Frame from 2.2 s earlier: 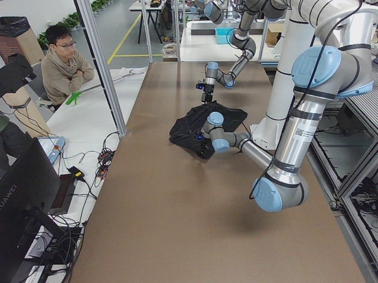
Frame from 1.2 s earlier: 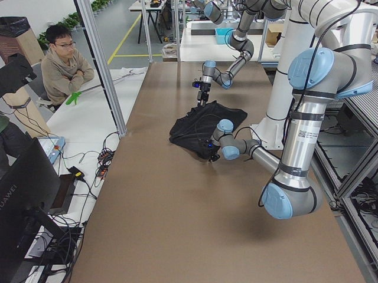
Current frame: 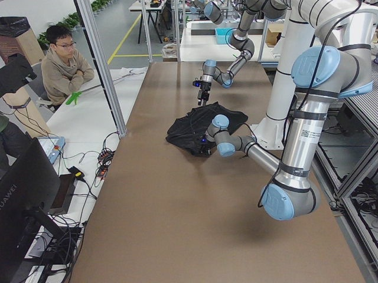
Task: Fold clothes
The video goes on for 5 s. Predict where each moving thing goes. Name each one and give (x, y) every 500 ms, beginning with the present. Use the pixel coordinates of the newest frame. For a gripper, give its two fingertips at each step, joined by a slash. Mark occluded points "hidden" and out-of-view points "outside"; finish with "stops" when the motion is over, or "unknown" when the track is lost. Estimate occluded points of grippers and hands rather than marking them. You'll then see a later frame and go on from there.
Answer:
black T-shirt: (203, 127) (196, 128) (189, 129) (187, 130) (184, 130) stops
left gripper: (200, 152)/(203, 153) (175, 142)/(178, 143) (151, 133)/(154, 134) (147, 129)/(150, 130) (145, 129)/(149, 129) (145, 135)/(150, 134) (146, 141)/(151, 140) (147, 147)/(152, 146) stops
right gripper: (199, 106)/(204, 106) (199, 105)/(204, 106) (198, 105)/(204, 106) (198, 105)/(204, 106) (197, 105)/(203, 106) (203, 108)/(208, 109) (209, 112)/(213, 113) (215, 116)/(219, 117) (218, 118)/(222, 119) stops

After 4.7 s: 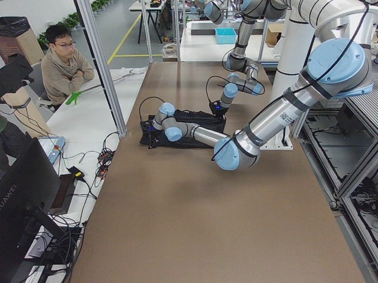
black T-shirt: (184, 130) (184, 130) (184, 130) (184, 130) (184, 130) (184, 130) (189, 128) (194, 125) stops
right gripper: (219, 121)/(223, 121) (219, 121)/(222, 121) (219, 121)/(222, 121) (219, 121)/(222, 121) (218, 122)/(221, 122) (217, 122)/(220, 122) (222, 118)/(224, 118) (226, 114)/(229, 114) (227, 113)/(229, 113) (225, 113)/(226, 114) (224, 114)/(226, 114)

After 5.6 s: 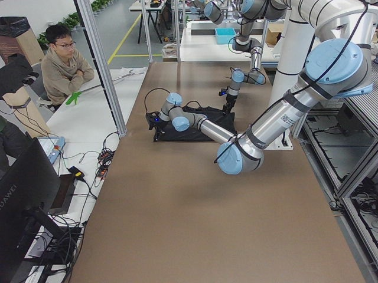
left gripper: (154, 140)/(156, 140) (156, 139)/(158, 139) (157, 139)/(159, 139) (159, 138)/(161, 138) (160, 137)/(162, 137) (164, 135)/(166, 135) (176, 135)/(179, 135) (206, 140)/(210, 140) (230, 142)/(234, 142) (233, 143)/(236, 143) (235, 144)/(238, 144)

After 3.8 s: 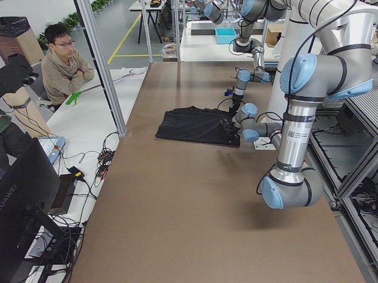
black T-shirt: (199, 126) (199, 126) (199, 126) (199, 126) (197, 126) (195, 126) (192, 126) (187, 125) (183, 124) (180, 124) (177, 123)
left gripper: (229, 142)/(233, 142) (232, 143)/(235, 143) (234, 144)/(238, 144) (237, 145)/(240, 145) (232, 139)/(235, 140) (226, 133)/(228, 134) (219, 127)/(222, 128) (198, 124)/(201, 124) (185, 125)/(188, 125) (175, 127)/(178, 127) (165, 129)/(169, 128)
right gripper: (230, 114)/(233, 114) (230, 114)/(233, 114) (230, 114)/(233, 114) (230, 114)/(233, 114) (227, 109)/(229, 109) (223, 104)/(226, 104) (219, 100)/(222, 100) (202, 99)/(204, 99) (186, 100)/(190, 100) (172, 101)/(178, 100) (158, 102)/(166, 100)

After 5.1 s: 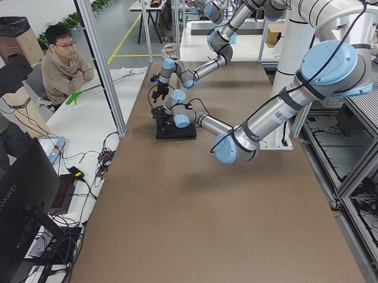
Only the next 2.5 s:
left gripper: (162, 129)/(166, 129) (154, 143)/(157, 143) (145, 156)/(149, 157) (137, 169)/(140, 171) (126, 213)/(129, 215) (120, 238)/(123, 242)
right gripper: (154, 102)/(162, 100) (157, 92)/(163, 91) (159, 83)/(164, 81) (162, 73)/(165, 72) (166, 61)/(170, 60) (169, 54)/(172, 53)

